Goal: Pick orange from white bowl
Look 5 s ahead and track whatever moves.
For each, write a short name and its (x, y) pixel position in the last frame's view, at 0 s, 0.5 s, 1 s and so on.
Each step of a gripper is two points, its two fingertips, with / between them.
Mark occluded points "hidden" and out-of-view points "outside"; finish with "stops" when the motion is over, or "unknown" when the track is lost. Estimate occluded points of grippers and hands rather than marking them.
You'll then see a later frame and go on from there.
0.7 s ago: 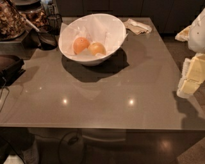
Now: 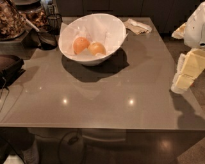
robot gripper: (176, 91)/(173, 36) (162, 77)/(162, 29) (148, 64)/(151, 23) (137, 57)/(140, 19) (122, 48)/(126, 14) (108, 41)/(113, 11) (100, 40)/(105, 11) (97, 41)/(102, 17) (97, 44)/(102, 21) (96, 46)/(101, 25) (94, 49)/(99, 28)

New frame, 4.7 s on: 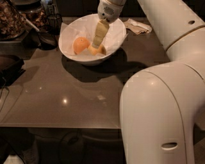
yellowish orange: (97, 51) (97, 51) (97, 51) (97, 51) (97, 50) (97, 50) (96, 50) (96, 50) (97, 47) (98, 43) (98, 41)
robot gripper: (95, 47)/(100, 26) (94, 49)/(99, 29) (94, 51)/(98, 32) (93, 53)/(97, 35) (95, 55)/(98, 38) (97, 57)/(99, 41) (98, 58)/(99, 43) (99, 58)/(100, 44) (99, 57)/(100, 41) (99, 54)/(100, 37) (98, 52)/(100, 34)

